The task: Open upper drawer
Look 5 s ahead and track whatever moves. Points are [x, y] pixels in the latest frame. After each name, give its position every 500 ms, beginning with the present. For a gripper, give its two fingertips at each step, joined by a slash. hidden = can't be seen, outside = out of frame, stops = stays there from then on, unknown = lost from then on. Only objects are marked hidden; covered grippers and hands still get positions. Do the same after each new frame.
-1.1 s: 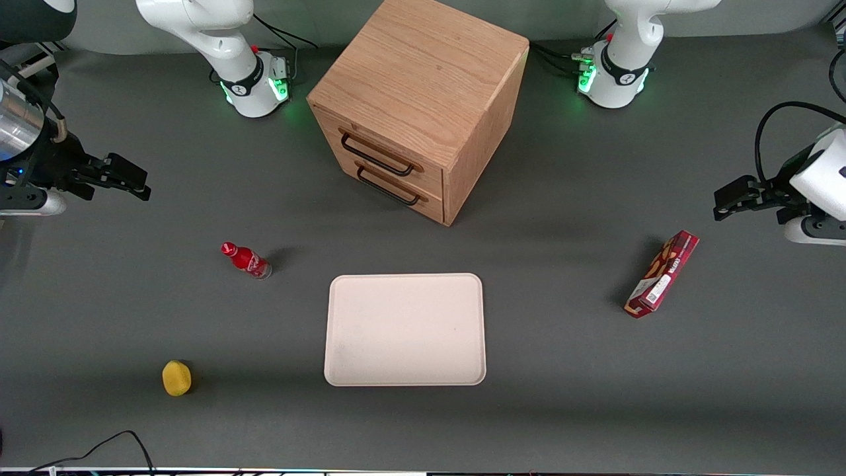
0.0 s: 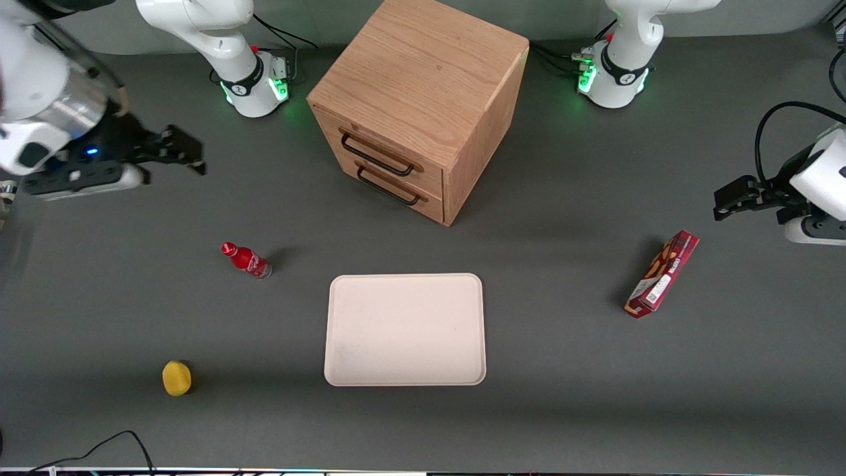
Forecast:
wooden upper drawer with black handle: [414, 106] [414, 106] [414, 106] [414, 106] [414, 106] [414, 106] [411, 110] [401, 125] [391, 140] [374, 164] [360, 185]
gripper: [152, 179]/[203, 171] [247, 166]/[290, 136] [312, 179]/[340, 140] [335, 190]/[357, 153] [353, 190]/[374, 155] [355, 190]/[376, 156] [357, 192]/[378, 158] [345, 205]/[366, 171] [328, 234]/[349, 199] [315, 262]/[336, 228] [297, 285]/[317, 250]

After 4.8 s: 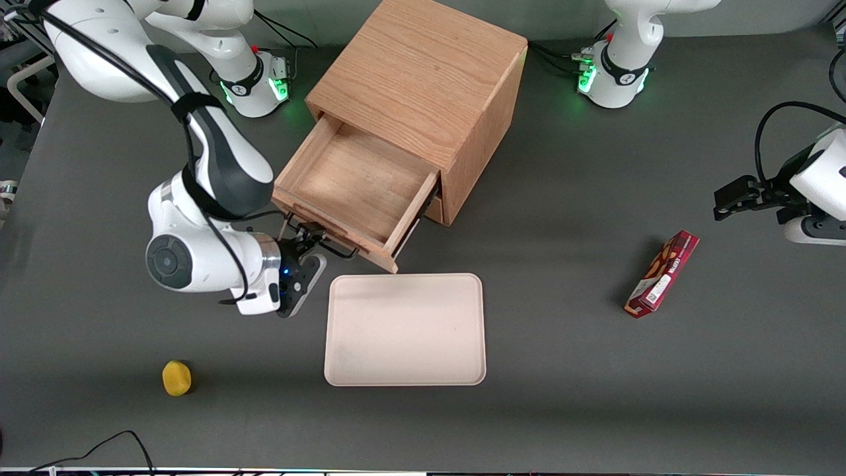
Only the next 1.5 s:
wooden upper drawer with black handle: [365, 177] [354, 193] stops
gripper: [305, 275]/[326, 241] [287, 293]/[308, 258] [278, 294]/[298, 257] [246, 278]/[275, 239]

